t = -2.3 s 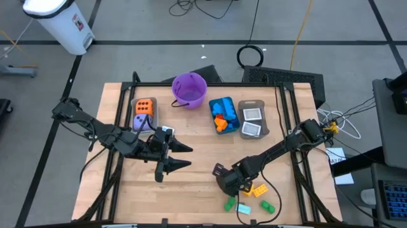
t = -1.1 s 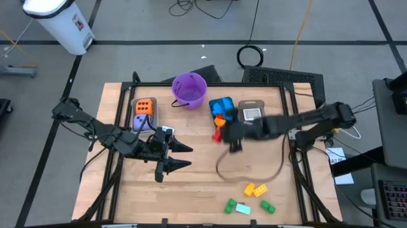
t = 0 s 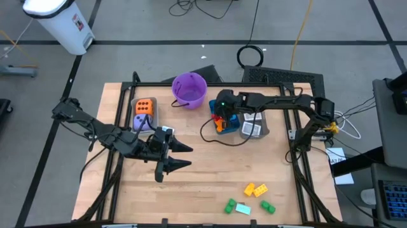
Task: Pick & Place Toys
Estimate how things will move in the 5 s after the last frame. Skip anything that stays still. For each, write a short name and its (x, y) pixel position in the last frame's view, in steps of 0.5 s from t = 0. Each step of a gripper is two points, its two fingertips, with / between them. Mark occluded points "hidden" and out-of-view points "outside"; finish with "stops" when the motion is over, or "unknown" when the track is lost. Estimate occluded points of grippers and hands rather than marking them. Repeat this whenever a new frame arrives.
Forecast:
robot's right gripper: (218, 111)/(218, 110) (219, 109)/(219, 105) (219, 105)/(220, 99) (217, 127)/(218, 120) (226, 148)/(226, 141) (245, 181)/(241, 175) (258, 205)/(252, 200) (251, 200)/(246, 195) (254, 198)/(249, 193) (250, 198)/(244, 190) (253, 197)/(244, 188)

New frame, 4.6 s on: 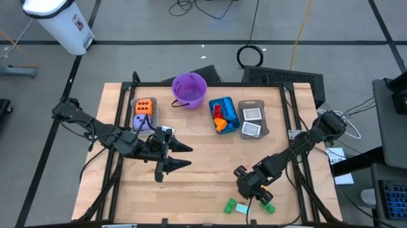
small yellow toy block: hidden hidden hidden hidden hidden (233, 150) (232, 141) (231, 131) (231, 125) stops
robot's right gripper: (251, 198)/(243, 189) (254, 196)/(245, 187) (252, 195)/(244, 186) (249, 193)/(244, 188) (245, 190)/(241, 184) (232, 155)/(231, 149) (229, 128)/(229, 123) (228, 128)/(228, 123) (228, 127)/(229, 117) (228, 123)/(230, 114) (249, 171)/(244, 158)

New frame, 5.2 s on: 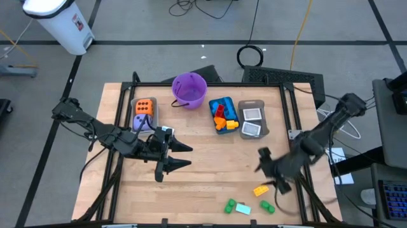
long yellow toy brick: (260, 190) (260, 190) (260, 189) (259, 187) (238, 171) (226, 142) (226, 135) (225, 129) (224, 121) (217, 111) (213, 105)
robot's left gripper: (193, 150)/(192, 163) (194, 150)/(192, 162) (194, 149)/(192, 160) (196, 140)/(194, 151) (198, 126)/(197, 134) (216, 128)/(219, 134) (222, 132)/(226, 136) (222, 130)/(225, 131) (223, 126)/(224, 127) (214, 113)/(216, 114) (210, 105)/(212, 107)
robot's right gripper: (261, 185)/(255, 172) (266, 199)/(259, 188) (264, 194)/(258, 184) (262, 190)/(258, 183) (241, 175)/(240, 169) (227, 147)/(227, 140) (227, 139)/(227, 132) (227, 136)/(227, 130) (227, 139)/(228, 126) (244, 152)/(243, 137) (249, 182)/(245, 167)

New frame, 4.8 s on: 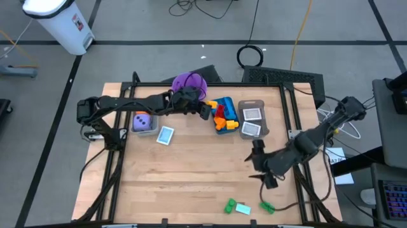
robot's left gripper: (209, 104)/(212, 106) (215, 105)/(217, 108) (213, 102)/(215, 106) (213, 105)/(216, 110) (212, 103)/(218, 112) (224, 108)/(231, 117) (233, 116)/(239, 126) (238, 127)/(243, 137) stops
robot's right gripper: (249, 176)/(245, 161) (251, 185)/(248, 171) (260, 198)/(256, 185) (261, 202)/(256, 191) (264, 217)/(257, 206) (269, 221)/(262, 210) (268, 214)/(267, 202) (265, 214)/(266, 203) (263, 208)/(265, 199) (266, 200)/(267, 194) (256, 187)/(257, 181)

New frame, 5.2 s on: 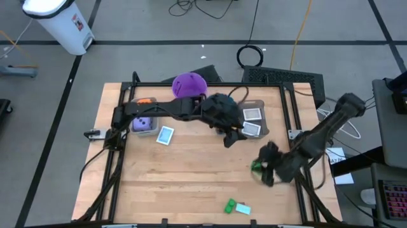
green toy block: (257, 167) (263, 132) (261, 120) (259, 120) (256, 121) (254, 118) (244, 117) (234, 116) (228, 116) stops
robot's left gripper: (243, 128)/(246, 138) (255, 123)/(256, 133) (256, 115)/(259, 124) (261, 117)/(261, 127) (261, 125)/(260, 132) (258, 122)/(257, 127) (229, 105)/(231, 110) (223, 114)/(225, 119) (223, 116)/(225, 121) (225, 115)/(228, 122) (227, 115)/(231, 123)
robot's right gripper: (252, 170)/(253, 165) (259, 130)/(261, 125) (258, 118)/(259, 113) (256, 120)/(257, 114) (255, 119)/(255, 113) (268, 117)/(265, 106) (248, 158)/(246, 145) (244, 179)/(243, 167) (244, 191)/(243, 179) stops

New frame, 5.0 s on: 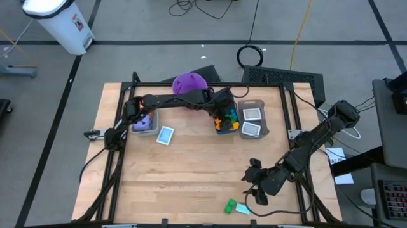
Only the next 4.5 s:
green toy block: (230, 205) (230, 205) (230, 205) (230, 205) (230, 205) (231, 206) (229, 173) (227, 139) (225, 113) (221, 114)
robot's left gripper: (227, 115)/(231, 123) (226, 108)/(230, 116) (230, 110)/(233, 120) (231, 123)/(234, 133) (232, 125)/(235, 135) (232, 125)/(235, 135) (220, 115)/(222, 126) (212, 103)/(215, 114) (210, 97)/(213, 108) (210, 98)/(213, 109)
robot's right gripper: (243, 193)/(242, 181) (244, 202)/(241, 191) (244, 216)/(239, 204) (236, 210)/(229, 200) (233, 207)/(228, 200) (232, 206)/(229, 202) (228, 171)/(227, 166) (227, 116)/(228, 111) (226, 114)/(227, 110) (227, 114)/(230, 107)

